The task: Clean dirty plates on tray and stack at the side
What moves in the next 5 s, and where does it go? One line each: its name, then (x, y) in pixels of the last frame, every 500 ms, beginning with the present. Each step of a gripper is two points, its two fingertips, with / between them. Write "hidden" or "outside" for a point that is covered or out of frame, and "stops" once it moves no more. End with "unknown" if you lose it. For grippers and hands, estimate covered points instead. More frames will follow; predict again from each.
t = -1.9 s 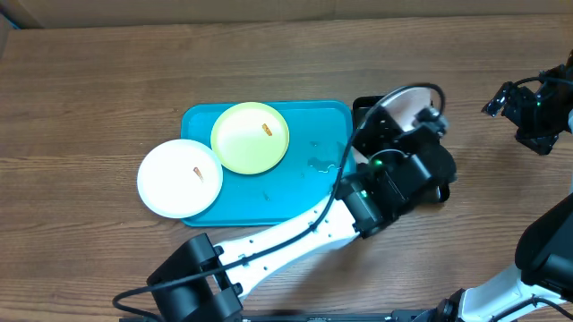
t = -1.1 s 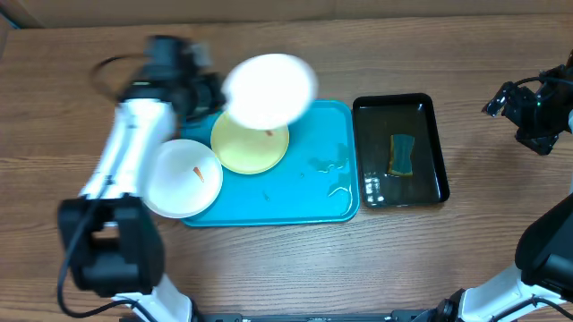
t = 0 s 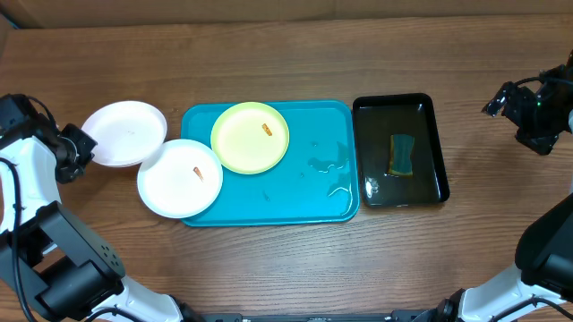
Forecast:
yellow plate: (250, 138) (250, 138) (250, 138) (250, 138) (250, 138) (251, 138) (265, 139) (287, 141) (294, 141) (299, 140) (295, 146)
robot's left gripper: (89, 157)/(89, 156) (93, 155)/(93, 155) (95, 147)/(115, 119) (200, 125)/(208, 121) (233, 126)/(240, 125) (206, 133)/(217, 131) (227, 133)/(235, 132) (251, 138)/(268, 138) (250, 160)/(266, 158) (261, 166)/(273, 165) (259, 173)/(270, 172)
robot's right gripper: (484, 111)/(518, 139) (484, 111)/(518, 139) (484, 111)/(518, 139) (484, 111)/(518, 139) (484, 111)/(518, 139) (484, 111)/(518, 139) (484, 111)/(518, 140) (484, 111)/(518, 139) (484, 111)/(518, 139) (484, 102)/(517, 132) (431, 117)/(461, 145)

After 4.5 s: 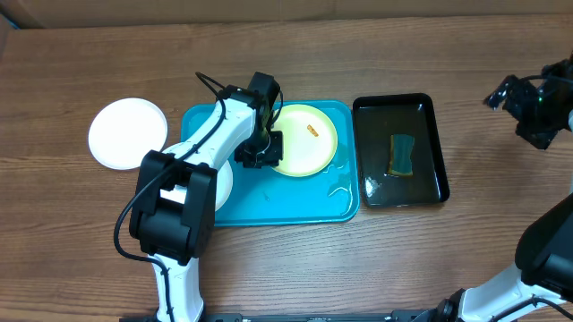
yellow plate: (299, 140) (295, 146) (295, 163) (295, 164) (295, 164) (295, 164) (295, 164) (295, 164) (296, 164) (299, 165) (302, 165)
robot's left gripper: (261, 166)/(273, 165) (259, 173)/(270, 172) (252, 170)/(259, 170) (253, 173)/(262, 173) (253, 175)/(267, 175) (252, 176)/(269, 176) (251, 176)/(270, 176) (252, 176)/(269, 175) (253, 175)/(270, 174) (262, 171)/(264, 171) (264, 170)/(264, 170)
robot's right gripper: (484, 102)/(517, 132) (431, 117)/(461, 145) (383, 140)/(426, 146) (383, 162)/(419, 168) (387, 173)/(413, 177) (388, 160)/(408, 163) (381, 159)/(411, 164) (388, 162)/(409, 165) (401, 160)/(401, 160) (406, 151)/(406, 151) (410, 146)/(410, 146)

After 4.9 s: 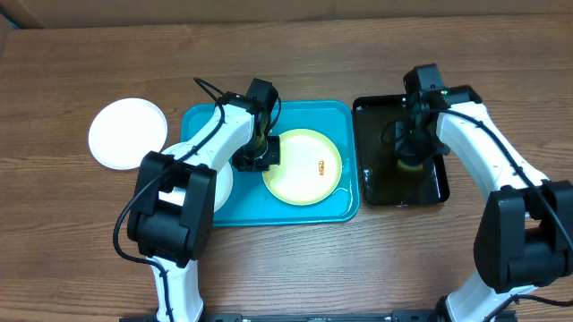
green and yellow sponge: (410, 154) (405, 147) (365, 145) (320, 144) (323, 142) (330, 134) (337, 126) (368, 137) (406, 154) stops
robot's right gripper: (413, 152)/(413, 152) (406, 142)/(406, 142) (389, 141)/(389, 141) (322, 144)/(322, 144) (331, 149)/(331, 149) (317, 160)/(317, 160) (322, 135)/(322, 135) (401, 141)/(402, 141) (396, 154)/(412, 157) (415, 117)/(456, 130) (461, 148)/(461, 148)

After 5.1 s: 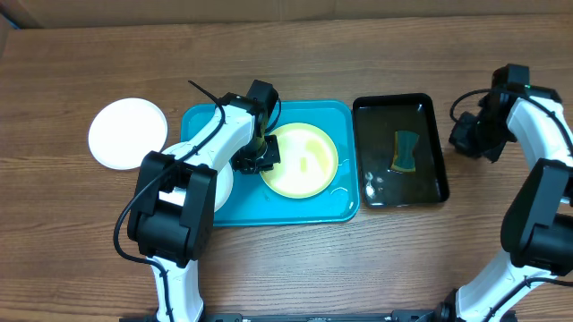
yellow plate: (299, 160) (299, 160) (302, 158) (307, 145) (313, 131) (325, 122) (349, 118) (374, 108) (393, 88) (377, 77) (372, 77)
robot's left gripper: (258, 172)/(264, 170) (258, 171)/(265, 170) (260, 167)/(265, 166) (259, 166)/(259, 166) (258, 130)/(258, 130) (286, 127)/(286, 127) (308, 118)/(308, 118) (331, 103)/(332, 103) (363, 77)/(363, 77) (351, 60)/(352, 60) (349, 69)/(349, 69)
robot's right gripper: (455, 152)/(455, 152) (441, 163)/(441, 163) (432, 122)/(469, 143) stops

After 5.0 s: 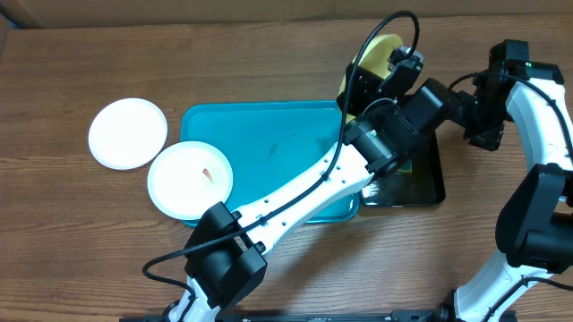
yellow plate: (372, 77) (347, 101) (267, 118) (150, 130) (114, 134) (128, 132) stops
white plate with orange stain: (190, 181) (190, 181) (190, 181) (190, 181) (190, 181) (190, 181) (190, 181) (190, 181) (194, 180) (202, 178) (219, 174)
robot's left gripper: (349, 69)/(349, 69) (334, 103)/(334, 103) (200, 110)/(200, 110) (78, 159)/(78, 159) (70, 159)/(76, 150) (103, 176)/(124, 152) (138, 174)/(167, 163) (125, 175)/(148, 167) (138, 190)/(164, 180) (149, 193)/(177, 180) (181, 189)/(207, 177)

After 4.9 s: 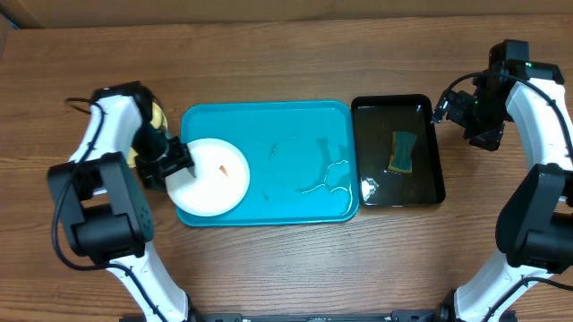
white plate with orange stain: (208, 177) (263, 162) (286, 156) stops
green and yellow sponge: (402, 152) (402, 152) (402, 152) (402, 152) (402, 152) (402, 152) (402, 153) (398, 156) (401, 163) (404, 167) (406, 170)
robot's left gripper: (169, 190)/(195, 177) (233, 184)/(259, 178) (245, 178)/(270, 174) (235, 172)/(260, 167) (234, 169)/(265, 163) (230, 169)/(268, 161) (230, 167)/(268, 159) (251, 161)/(251, 161) stops
robot's right gripper: (432, 121)/(469, 143) (432, 122)/(469, 143) (432, 121)/(469, 143) (432, 121)/(469, 143) (420, 121)/(449, 146) (386, 151)/(419, 164) (379, 150)/(418, 159) (384, 159)/(415, 166) (385, 166)/(419, 173) (395, 152)/(408, 155) (403, 161)/(404, 161)

